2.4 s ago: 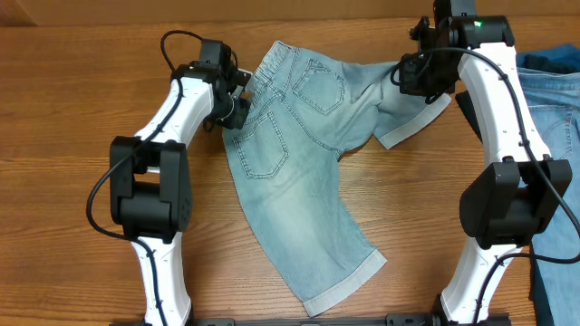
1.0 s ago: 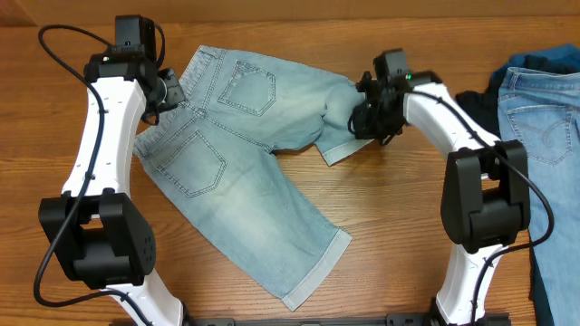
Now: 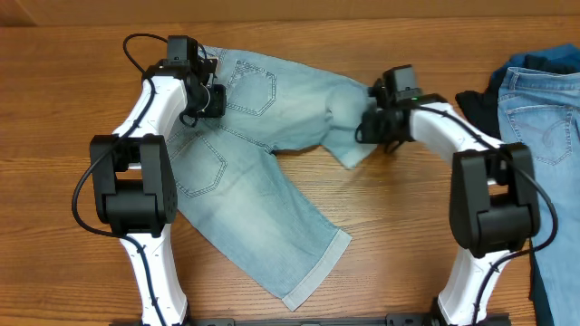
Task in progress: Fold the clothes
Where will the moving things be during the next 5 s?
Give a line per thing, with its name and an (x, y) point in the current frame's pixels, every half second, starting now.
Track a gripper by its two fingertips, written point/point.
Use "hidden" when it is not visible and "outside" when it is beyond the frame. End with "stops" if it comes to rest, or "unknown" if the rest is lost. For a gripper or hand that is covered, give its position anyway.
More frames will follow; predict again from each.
light blue denim shorts: (249, 158) (259, 158) (268, 158) (274, 158) (274, 158) (279, 157) (286, 155) (292, 154) (294, 150) stops
robot's left gripper: (215, 108)/(223, 108) (215, 100)/(227, 101) (189, 90)/(207, 88) (176, 96)/(201, 93) (212, 76)/(212, 76) (230, 101)/(230, 101) (223, 107)/(223, 107) (221, 119)/(221, 119) (209, 111)/(209, 111) (218, 96)/(218, 96) (209, 95)/(209, 95)
robot's right gripper: (369, 134)/(369, 134) (414, 123)/(416, 123) (400, 122)/(400, 122) (366, 205)/(366, 205) (357, 221)/(357, 221) (345, 239)/(345, 239) (366, 223)/(366, 223) (380, 180)/(380, 180) (390, 161)/(390, 161) (397, 114)/(397, 114) (385, 118)/(385, 118)

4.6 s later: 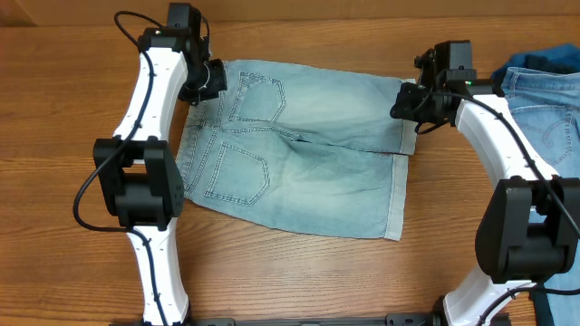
light blue denim shorts: (294, 149) (294, 149) (288, 149) (284, 149) (280, 149) (275, 149) stops
robot's left gripper: (218, 95)/(218, 95) (210, 97)/(210, 97) (207, 115)/(207, 115) (184, 130)/(184, 130) (183, 133)/(183, 133) (183, 132)/(183, 132) (179, 117)/(179, 117) (145, 106)/(190, 93) stops
robot's right gripper: (397, 107)/(397, 107) (384, 118)/(384, 118) (382, 118)/(382, 118) (352, 123)/(352, 123) (345, 116)/(345, 116) (355, 114)/(355, 114) (356, 121)/(356, 121) (335, 83)/(374, 80) stops

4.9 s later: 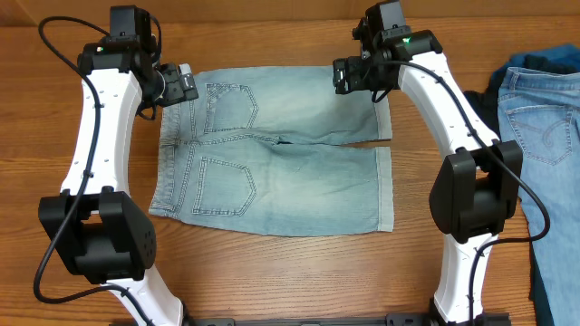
robot's left gripper: (145, 106)/(190, 93) (145, 106)/(190, 93) (145, 106)/(190, 93) (158, 103)/(186, 95) (135, 149)/(175, 136) (133, 208)/(184, 192) (157, 205)/(201, 191) (149, 205)/(192, 191) (148, 218)/(190, 202) (154, 215)/(194, 199) (154, 215)/(195, 199)
robot's right gripper: (335, 83)/(374, 80) (335, 83)/(374, 80) (335, 83)/(374, 80) (367, 116)/(401, 115) (399, 124)/(439, 131) (408, 169)/(453, 184) (393, 196)/(432, 212) (386, 195)/(423, 210) (382, 188)/(419, 203) (377, 196)/(405, 206) (372, 200)/(396, 207)

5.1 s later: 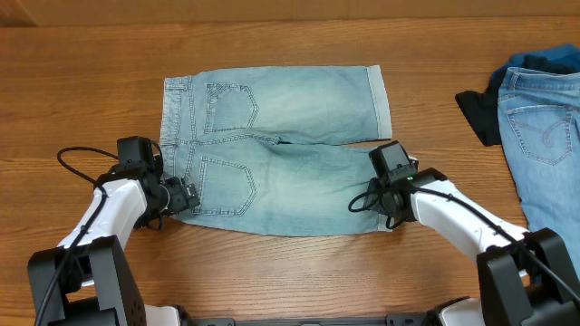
light blue denim shorts: (275, 150) (275, 150) (274, 149) (272, 136) (268, 121) (264, 111) (264, 108) (265, 116) (271, 118) (271, 114) (266, 109)
robot's left gripper: (154, 214)/(195, 199) (163, 212)/(188, 203) (175, 210)/(179, 208) (165, 188)/(168, 186) (161, 156)/(164, 155) (156, 140)/(159, 139) (159, 137)/(162, 135) (169, 156)/(171, 154) (181, 158)/(183, 156) (175, 135)/(176, 133) (161, 132)/(162, 129)
robot's right gripper: (373, 202)/(396, 209) (372, 221)/(384, 224) (375, 218)/(376, 218) (391, 180)/(391, 180) (390, 136)/(390, 136) (384, 118)/(384, 118) (383, 108)/(383, 108) (390, 116)/(390, 116) (389, 136)/(389, 136) (385, 120)/(385, 120) (372, 104)/(372, 104)

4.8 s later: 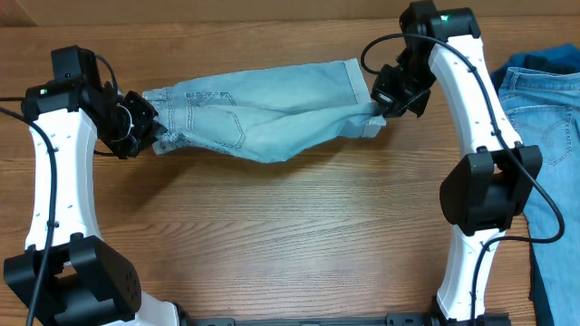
light blue denim shorts: (266, 110) (266, 106) (261, 107) (259, 108) (258, 109) (257, 110) (253, 114) (249, 118) (249, 117) (251, 112) (254, 107)
robot's left gripper: (162, 134)/(164, 132) (161, 128)/(162, 126) (136, 112)/(160, 91) (136, 109)/(160, 92) (180, 122)/(180, 122) (206, 163)/(217, 170) (206, 152)/(220, 166) (204, 159)/(217, 176) (196, 163)/(208, 178) (194, 159)/(194, 159) (187, 118)/(187, 118)
robot's right gripper: (377, 115)/(377, 115) (368, 89)/(369, 90) (335, 56)/(364, 69) (336, 61)/(360, 71) (363, 76)/(363, 76) (360, 73)/(360, 73) (360, 70)/(360, 70) stops

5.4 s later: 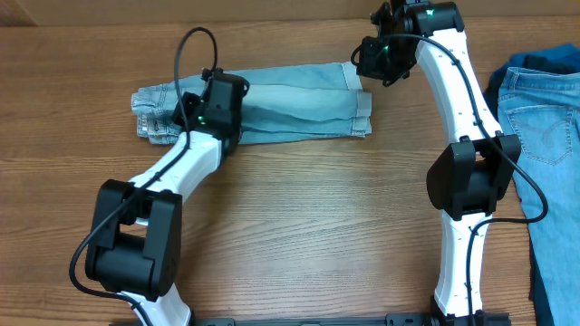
robot's left gripper: (180, 104)/(180, 104) (165, 74)/(197, 82) (175, 48)/(181, 48) (206, 125)/(206, 125) (197, 123)/(197, 123) (194, 115)/(194, 115) (196, 119)/(196, 119) (196, 122)/(196, 122) (196, 122)/(196, 122) (194, 107)/(194, 107) (171, 88)/(178, 85)
robot's right gripper: (359, 73)/(365, 74) (364, 82)/(371, 84) (359, 84)/(368, 85) (344, 102)/(344, 102) (291, 106)/(291, 105) (258, 126)/(258, 126) (247, 120)/(247, 120) (263, 100)/(263, 100) (280, 43)/(280, 43) (305, 78)/(315, 75) (298, 97)/(303, 95)

